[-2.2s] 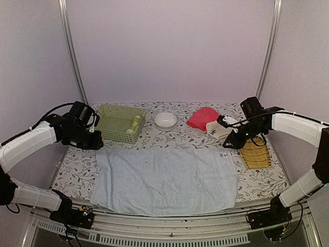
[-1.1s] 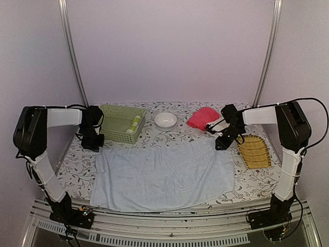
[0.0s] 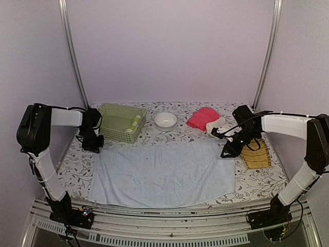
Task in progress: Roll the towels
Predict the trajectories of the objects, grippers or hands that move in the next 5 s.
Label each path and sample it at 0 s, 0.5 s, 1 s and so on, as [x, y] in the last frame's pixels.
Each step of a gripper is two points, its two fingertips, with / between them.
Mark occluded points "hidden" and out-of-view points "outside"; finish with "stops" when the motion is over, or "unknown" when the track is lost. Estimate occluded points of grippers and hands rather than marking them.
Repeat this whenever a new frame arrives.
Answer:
light blue towel: [161, 174] [159, 172] [157, 170] [157, 170] [158, 170] [157, 170] [157, 170] [156, 170] [155, 170] [157, 173] [159, 173]
robot's left gripper: [98, 152]/[98, 152] [94, 145]/[95, 145] [105, 158]/[105, 158] [108, 165]/[108, 165] [108, 167]/[108, 167] [107, 166]/[107, 166] stops
robot's right gripper: [221, 156]/[224, 151] [223, 163]/[225, 158] [229, 176]/[230, 168] [231, 189]/[231, 184] [208, 156]/[209, 152] [223, 167]/[224, 162] [230, 187]/[231, 183] [218, 176]/[219, 172] [217, 179]/[219, 175] [226, 183]/[227, 178] [233, 184]/[234, 179]

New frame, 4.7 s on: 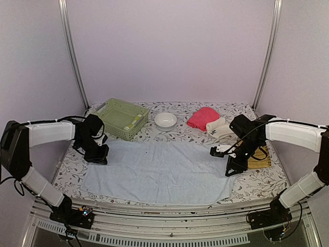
robot's left gripper: [107, 163]/[107, 163] [107, 163]/[107, 163] [108, 162]/[108, 162] [108, 163]/[108, 163] [107, 162]/[107, 162] [106, 151]/[106, 151] [108, 133]/[111, 132] [106, 141]/[107, 141] [102, 146]/[102, 146] [96, 148]/[96, 148] [97, 137]/[97, 137]
robot's right gripper: [226, 176]/[227, 170] [236, 186]/[236, 181] [230, 189]/[230, 184] [228, 190]/[228, 186] [239, 196]/[239, 191] [230, 168]/[231, 162] [214, 141]/[221, 132] [222, 138]/[225, 136] [223, 149]/[225, 147] [222, 148]/[224, 146] [221, 146]/[224, 144]

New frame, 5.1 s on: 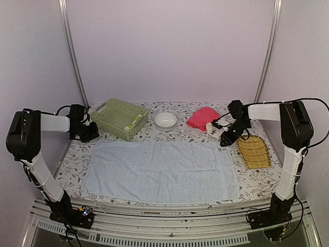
robot's left gripper: [98, 135]/[98, 135] [99, 141]/[99, 141] [95, 139]/[98, 137] [94, 129]/[98, 126] [93, 133]/[97, 131] [91, 133]/[95, 131] [91, 133]/[95, 130] [90, 133]/[95, 130] [89, 135]/[95, 131] [90, 141]/[95, 139] [96, 140]/[98, 139]
robot's right gripper: [221, 145]/[224, 143] [220, 143]/[225, 139] [222, 140]/[228, 136] [221, 136]/[224, 135] [218, 142]/[222, 140] [220, 142]/[223, 140] [219, 143]/[222, 141] [218, 144]/[220, 142] stops

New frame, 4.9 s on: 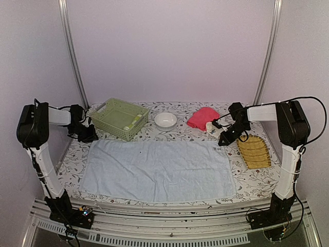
light blue towel: [157, 171] [157, 169] [160, 163] [161, 159] [160, 161] [161, 167] [161, 170] [161, 171] stops
robot's left gripper: [95, 140]/[98, 139] [95, 137]/[95, 137] [93, 129]/[93, 128] [90, 126]/[90, 126] [88, 134]/[89, 134] [87, 148]/[87, 148] [86, 153]/[86, 153] [84, 159]/[85, 159] [85, 166]/[86, 166] [85, 167]/[85, 167] [84, 169]/[85, 169]
robot's right gripper: [219, 145]/[220, 144] [222, 145]/[222, 144] [229, 135]/[229, 135] [227, 124]/[227, 124] [230, 134]/[230, 134] [233, 145]/[233, 145] [234, 150]/[235, 150] [236, 162]/[236, 162] [237, 167]/[238, 167] [239, 174]/[239, 173] [240, 177]/[240, 176]

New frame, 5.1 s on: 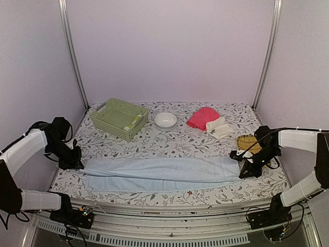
light blue towel: [161, 174] [163, 174] [163, 174] [163, 174] [163, 174] [160, 163] stops
robot's left gripper: [83, 168]/[83, 168] [80, 171]/[85, 169] [84, 152]/[87, 151] [101, 159]/[101, 159] [93, 165]/[93, 165] [91, 153]/[91, 153] [103, 145]/[104, 144] [118, 158]/[120, 157] [105, 170]/[107, 168] [102, 167]/[105, 165] [100, 120]/[104, 118]
robot's right gripper: [241, 177]/[241, 176] [242, 178]/[243, 172] [241, 158]/[242, 151] [226, 145]/[228, 143] [225, 161]/[226, 158] [217, 145]/[219, 142] [215, 135]/[219, 131] [223, 158]/[225, 151] [225, 167]/[228, 160] [223, 155]/[227, 148] [222, 127]/[232, 119]

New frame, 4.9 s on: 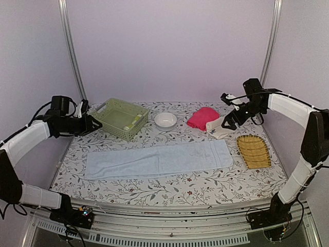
light blue towel: [159, 161] [159, 161] [159, 161] [159, 160] [159, 160] [159, 160] [162, 158] [179, 152] [178, 149] [168, 153] [162, 156]
robot's left gripper: [98, 128]/[102, 126] [128, 94]/[132, 94] [125, 105]/[130, 106] [124, 103]/[128, 104] [123, 103]/[128, 104] [122, 103]/[127, 104] [122, 103]/[127, 105] [122, 108]/[128, 109] [118, 147]/[123, 148] [111, 160]/[116, 160] [115, 165]/[119, 165]
robot's right gripper: [221, 127]/[232, 117] [225, 144]/[229, 141] [222, 149]/[225, 147] [222, 145]/[227, 142] [223, 149]/[228, 146] [222, 152]/[227, 148] [226, 147]/[226, 146] [236, 128]/[237, 127] [230, 118]/[231, 118] [198, 130]/[198, 130] [170, 141]/[170, 141]

